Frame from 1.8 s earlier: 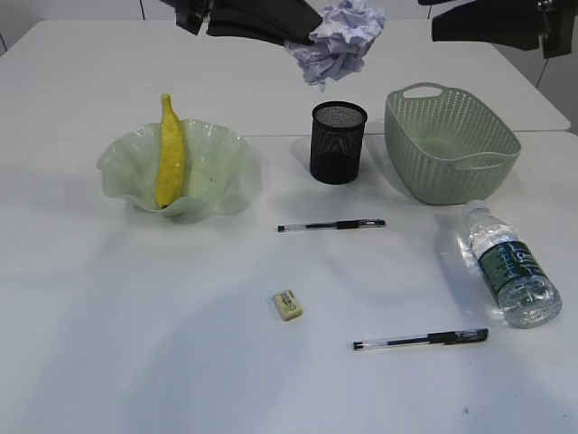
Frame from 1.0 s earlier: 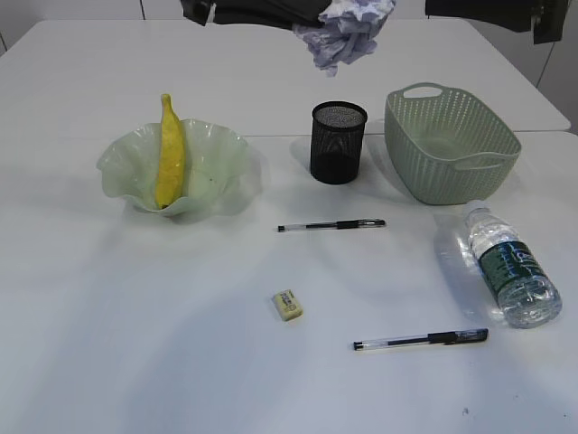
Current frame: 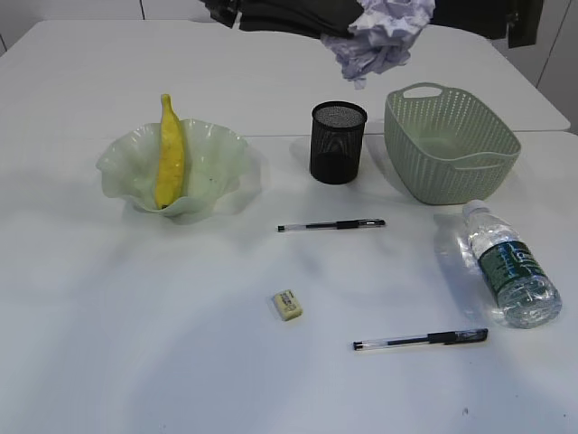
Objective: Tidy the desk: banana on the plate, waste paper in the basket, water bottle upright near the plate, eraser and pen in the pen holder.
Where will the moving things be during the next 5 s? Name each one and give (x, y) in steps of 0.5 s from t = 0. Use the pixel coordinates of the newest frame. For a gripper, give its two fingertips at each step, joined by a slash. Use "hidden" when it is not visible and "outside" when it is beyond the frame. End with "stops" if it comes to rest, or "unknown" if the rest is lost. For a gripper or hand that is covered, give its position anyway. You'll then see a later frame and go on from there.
crumpled paper ball: (380, 35) (386, 26) (391, 12) (403, 18) (402, 25) (404, 30) (407, 32) (410, 31) (410, 32) (409, 39) (409, 44)
robot's left gripper: (348, 22)/(348, 21) (354, 9)/(354, 9) outside outside (370, 10)/(370, 10) (369, 12)/(369, 12) (369, 13)/(369, 13) (376, 2)/(376, 1) outside outside outside
robot's right gripper: outside/(395, 10) outside/(393, 21) outside/(392, 16) outside/(390, 6) outside/(391, 14) outside/(370, 20) outside/(359, 21) (354, 5)/(357, 12) stops

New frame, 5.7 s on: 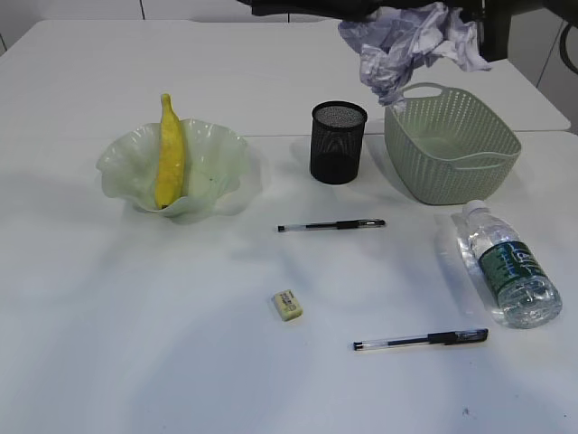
crumpled paper ball: (410, 49) (408, 52) (415, 64) (448, 56) (465, 28) (467, 35) (467, 55) (468, 75) (464, 94) (460, 112) (460, 119)
robot's left gripper: outside outside outside outside outside (341, 5)/outside (320, 34)/(344, 19) (307, 49)/(330, 39) stops
robot's right gripper: (354, 11)/(356, 17) (353, 15)/(355, 21) (357, 29)/(359, 34) (409, 22)/(411, 26) outside outside (448, 28)/(451, 27) (446, 54)/(449, 53) (451, 68)/(454, 67) (442, 99)/(446, 99) (447, 94)/(451, 93)

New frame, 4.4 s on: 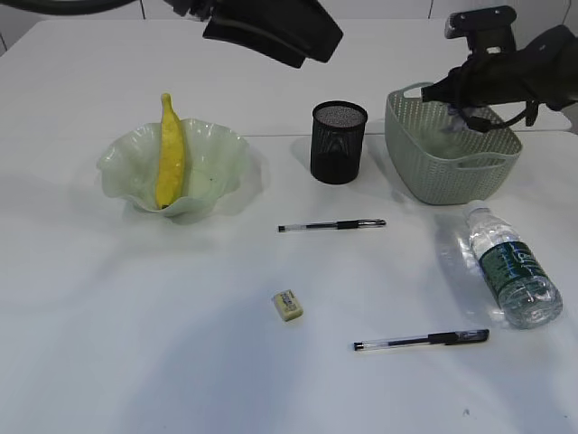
crumpled paper ball: (460, 111) (460, 116) (461, 143) (458, 143) (456, 143) stops
robot's left gripper: (304, 52)/(327, 43) (304, 52)/(327, 43) (303, 53)/(326, 45) (297, 59)/(320, 52) (293, 60)/(316, 55) (295, 53)/(316, 49) (295, 55)/(316, 51) (297, 49)/(318, 44) (298, 42)/(320, 37) (298, 45)/(319, 40) (297, 50)/(318, 45)
robot's right gripper: (444, 94)/(447, 93) (445, 94)/(449, 94) (456, 98)/(471, 97) (437, 82)/(452, 81) (423, 57)/(437, 57) outside outside outside outside (568, 5)/outside (557, 54)/outside

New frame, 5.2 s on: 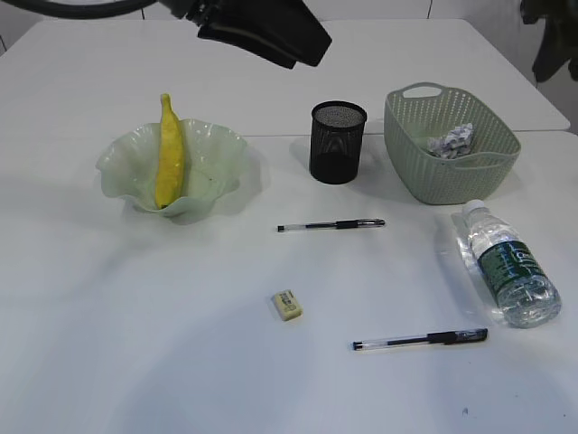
robot's left gripper: (297, 53)/(317, 48) (294, 62)/(313, 58) (286, 69)/(305, 67) stops
robot's right gripper: (541, 73)/(571, 72) (490, 142)/(544, 142) (471, 176)/(523, 177) (468, 183)/(517, 185) (475, 215)/(525, 216) (473, 214)/(523, 216) (473, 226)/(523, 228) (478, 240)/(527, 238) (478, 245)/(525, 241) (475, 244)/(519, 238) (471, 252)/(515, 246)

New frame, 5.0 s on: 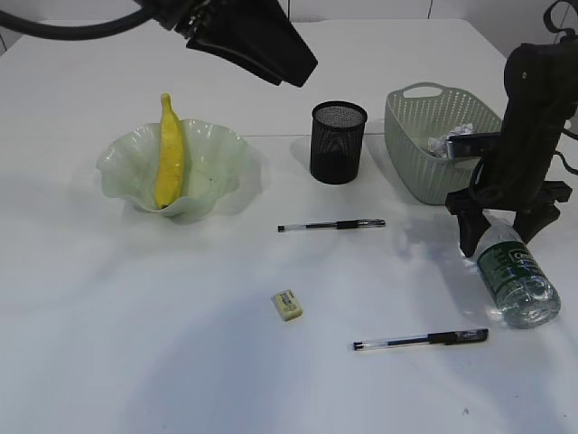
clear water bottle with green label: (511, 267) (511, 267) (510, 265) (509, 263) (509, 267) (509, 268) (513, 245) (518, 219) (493, 169) (463, 115) (428, 54)
robot's left gripper: (285, 70)/(304, 69) (279, 75)/(298, 74) (279, 75)/(298, 74) (279, 76)/(299, 74) (279, 76)/(298, 74) (279, 76)/(298, 74) (279, 76)/(298, 74) (280, 76)/(299, 74) (290, 68)/(310, 63) (290, 67)/(310, 62) (293, 52)/(314, 47)
robot's right gripper: (471, 252)/(515, 246) (471, 249)/(514, 242) (477, 246)/(507, 241) (474, 241)/(502, 237) (476, 245)/(504, 241) (476, 246)/(505, 243) (479, 234)/(508, 231) (484, 197)/(515, 194) (486, 154)/(518, 153) (457, 88)/(486, 90) outside/(418, 5)

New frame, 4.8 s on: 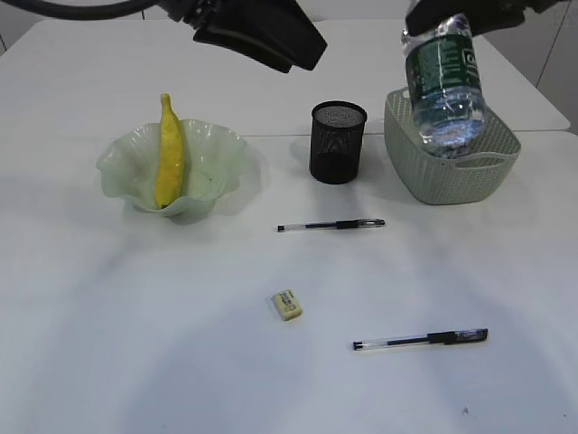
clear water bottle with green label: (443, 78) (403, 17) (395, 9) (378, 4) (368, 2) (360, 2) (350, 3) (344, 4) (343, 4) (339, 2) (326, 1)
robot's left gripper: (292, 58)/(313, 53) (298, 29)/(321, 22) outside outside outside outside outside outside outside outside outside
robot's right gripper: (412, 26)/(436, 36) outside outside outside outside outside outside outside outside outside outside

